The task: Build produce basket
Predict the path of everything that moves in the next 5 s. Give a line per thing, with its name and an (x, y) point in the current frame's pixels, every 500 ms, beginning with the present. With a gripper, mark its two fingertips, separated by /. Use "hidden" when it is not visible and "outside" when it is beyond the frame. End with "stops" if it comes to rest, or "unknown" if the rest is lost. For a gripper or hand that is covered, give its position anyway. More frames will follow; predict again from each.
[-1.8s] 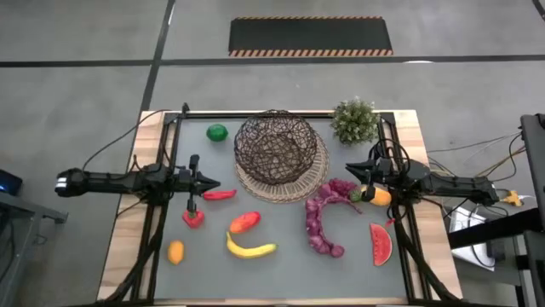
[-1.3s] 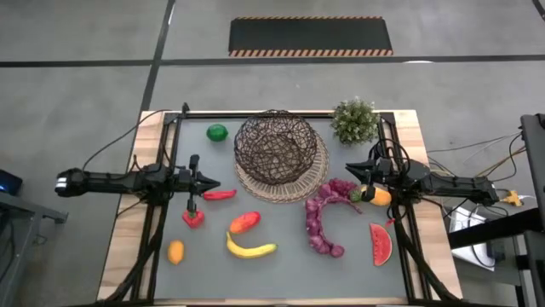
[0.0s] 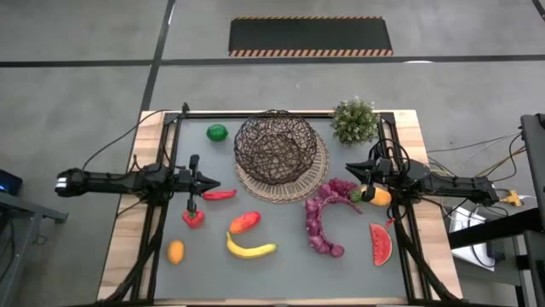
string of purple onions: (325, 222) (325, 222) (325, 222) (325, 222) (325, 222) (325, 222) (325, 222) (325, 222) (325, 222) (324, 224) (313, 219)
robot's left gripper: (221, 186)/(221, 186) (221, 186)/(221, 186) (220, 180)/(220, 180) (210, 169)/(210, 169) (208, 166)/(208, 166) stops
robot's right gripper: (343, 170)/(343, 169) (343, 171)/(343, 170) (349, 166)/(349, 165) (347, 165)/(347, 164) (341, 179)/(340, 177) (332, 178)/(331, 172) (320, 194)/(318, 181) (327, 203)/(326, 191) (326, 212)/(323, 200) (326, 210)/(324, 205) (325, 206)/(325, 205)

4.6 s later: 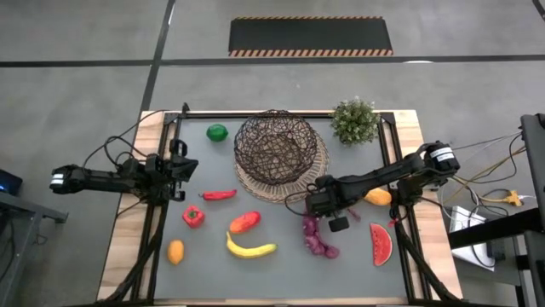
string of purple onions: (324, 225) (311, 218) (294, 172) (271, 139) stops
robot's left gripper: (204, 164)/(204, 164) (204, 164)/(204, 164) (204, 164)/(204, 164) (204, 161)/(204, 161) (204, 161)/(204, 161) (204, 160)/(204, 160) (207, 161)/(207, 161) (214, 153)/(214, 153) (228, 145)/(228, 145) (235, 144)/(235, 144) (214, 130)/(215, 132)
robot's right gripper: (325, 209)/(324, 207) (324, 205)/(324, 205) (304, 158)/(304, 158) (285, 126)/(285, 125) (286, 125)/(286, 124) (284, 128)/(286, 122) (290, 125)/(293, 116) (305, 166)/(306, 159) (315, 186)/(315, 183) (331, 182)/(331, 179) (332, 182)/(332, 180)

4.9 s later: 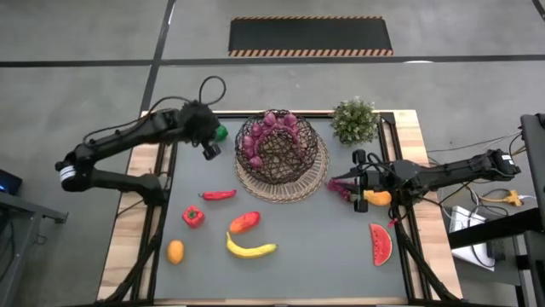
green lime: (217, 132) (217, 132) (217, 132) (217, 132) (217, 132) (217, 132) (217, 133) (217, 134) (213, 117) (241, 127) (266, 139)
robot's left gripper: (216, 132)/(216, 132) (211, 123)/(214, 135) (214, 122)/(216, 135) (214, 126)/(215, 135) (213, 129)/(214, 135) (215, 118)/(219, 131) (216, 121)/(220, 135) (216, 126)/(219, 138) (209, 112)/(214, 122) (237, 116)/(242, 127) (272, 136)/(276, 147)

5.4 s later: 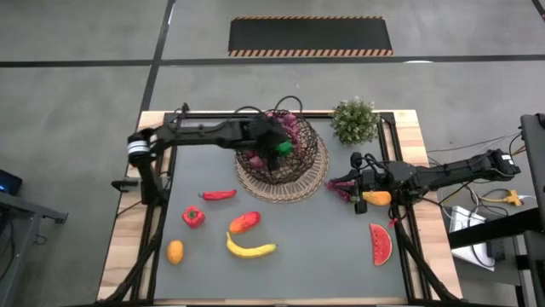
bunch of purple grapes: (345, 189) (345, 189) (345, 189) (345, 189) (345, 189) (345, 189) (345, 190) (346, 190) (345, 189) (337, 177) (321, 153)
robot's left gripper: (278, 141)/(282, 151) (276, 141)/(280, 154) (277, 139)/(281, 153) (288, 167)/(289, 184) (273, 186)/(272, 205) (253, 170)/(254, 190) (251, 166)/(253, 186) (251, 165)/(253, 185) (251, 164)/(253, 184) (242, 156)/(247, 176) (238, 155)/(243, 174)
robot's right gripper: (331, 185)/(331, 183) (331, 185)/(330, 183) (331, 187)/(330, 183) (330, 187)/(330, 179) (321, 183)/(322, 174) (333, 186)/(336, 179) (343, 193)/(352, 184) (341, 193)/(348, 186) (344, 189)/(345, 189) (337, 175)/(338, 175) (314, 149)/(314, 149)

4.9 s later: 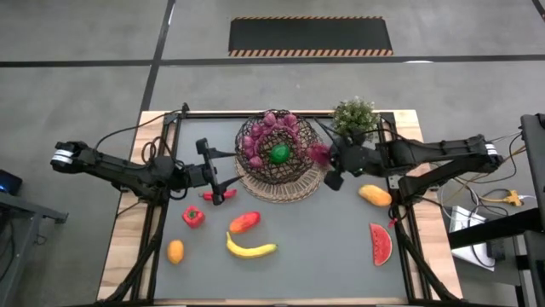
bunch of purple grapes: (324, 156) (307, 139) (299, 133) (298, 136) (300, 140) stops
red chili pepper: (219, 195) (219, 195) (219, 195) (219, 195) (219, 195) (219, 195) (219, 195) (219, 195) hidden hidden (280, 165)
robot's left gripper: (238, 155)/(243, 174) (237, 154)/(243, 174) (237, 154)/(243, 174) (237, 154)/(243, 174) (237, 154)/(243, 174) (241, 159)/(244, 179) (230, 182)/(236, 195) (215, 187)/(218, 202) (214, 191)/(215, 199) (228, 195)/(228, 199) (274, 173)/(275, 178)
robot's right gripper: (321, 153)/(321, 153) (298, 132)/(298, 132) (300, 130)/(300, 130) (301, 132)/(303, 129) (303, 132)/(310, 125) (316, 163)/(320, 154) (327, 192)/(328, 181) (327, 193)/(328, 182) stops

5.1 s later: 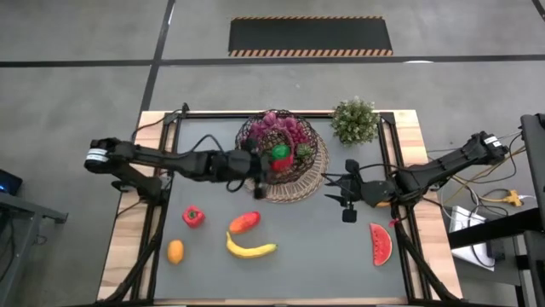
red chili pepper: (280, 165) (277, 139) (278, 142) (281, 153) (285, 165) stops
red bell pepper: (193, 217) (193, 217) (193, 217) (193, 217) (193, 217) (193, 217) (193, 217) (193, 217) (193, 217) (201, 215) (242, 205)
robot's left gripper: (278, 162)/(279, 167) (275, 143)/(278, 146) (275, 143)/(278, 146) (273, 141)/(280, 147) (278, 139)/(285, 147) (264, 201)/(269, 210) (195, 214)/(206, 220) (183, 211)/(200, 221) (183, 214)/(198, 225) (188, 217)/(199, 225) (232, 204)/(240, 216)
robot's right gripper: (324, 195)/(325, 187) (324, 193)/(324, 186) (334, 187)/(334, 181) (334, 187)/(334, 181) (334, 187)/(334, 181) (334, 187)/(334, 181) (334, 186)/(334, 181) (334, 187)/(334, 181) (335, 187)/(335, 181) (335, 187)/(335, 181) (335, 200)/(334, 195)

